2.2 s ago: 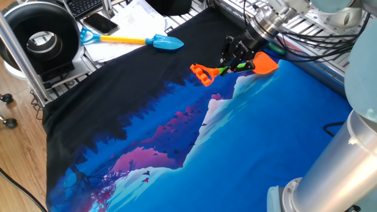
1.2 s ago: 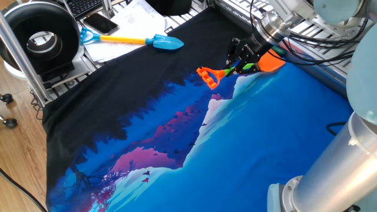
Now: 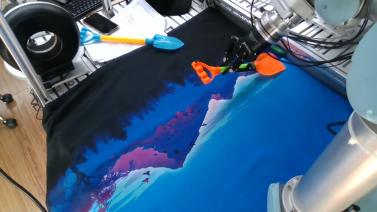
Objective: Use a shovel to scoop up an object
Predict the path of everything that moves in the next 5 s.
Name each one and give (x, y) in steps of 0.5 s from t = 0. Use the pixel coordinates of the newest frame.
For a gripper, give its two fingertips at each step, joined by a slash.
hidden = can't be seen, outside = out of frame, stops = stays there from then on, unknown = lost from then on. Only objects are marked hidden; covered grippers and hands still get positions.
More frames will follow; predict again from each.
orange toy shovel with green shaft: (241, 67) (241, 65) (242, 64) (244, 64) (243, 64) (244, 65) (247, 66) (250, 66) (254, 64) (253, 65) (250, 65)
small green toy vegetable: (278, 50) (278, 50) (277, 49) (277, 50) (278, 51) (279, 51) (279, 51) (280, 51) (281, 51) (279, 53) (268, 60)
gripper: (224, 74)/(221, 69) (223, 72)/(220, 67) (228, 71)/(225, 67) (232, 71)/(228, 67) (231, 72)/(228, 67) (232, 73)/(229, 68) (237, 75)/(233, 71) (240, 75)/(237, 71) (245, 73)/(241, 69) (246, 74)/(242, 70) (237, 74)/(234, 71)

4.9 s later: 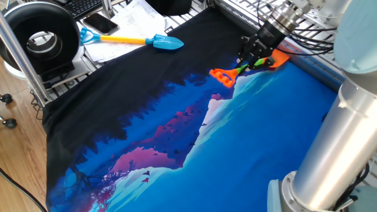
orange toy shovel with green shaft: (251, 65) (246, 65) (246, 65) (247, 66) (244, 67) (240, 68) (235, 69) (228, 72) stops
small green toy vegetable: (269, 60) (263, 58) (267, 58) (269, 60) (267, 60) (264, 61) (261, 61) (253, 62) stops
gripper: (239, 75)/(235, 71) (233, 73)/(229, 69) (231, 72)/(228, 68) (229, 73)/(226, 70) (226, 75)/(223, 71) (219, 75)/(217, 71) (210, 78)/(208, 74) (205, 82)/(203, 78) (212, 85)/(205, 75) (220, 88)/(210, 74) (226, 87)/(222, 80)

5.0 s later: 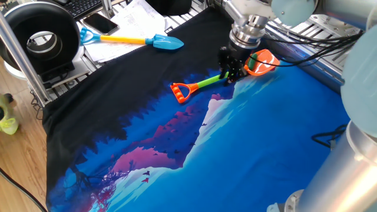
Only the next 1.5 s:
gripper: (226, 87)/(221, 79) (231, 83)/(231, 82) (234, 76)/(234, 76) (239, 71)/(239, 71)

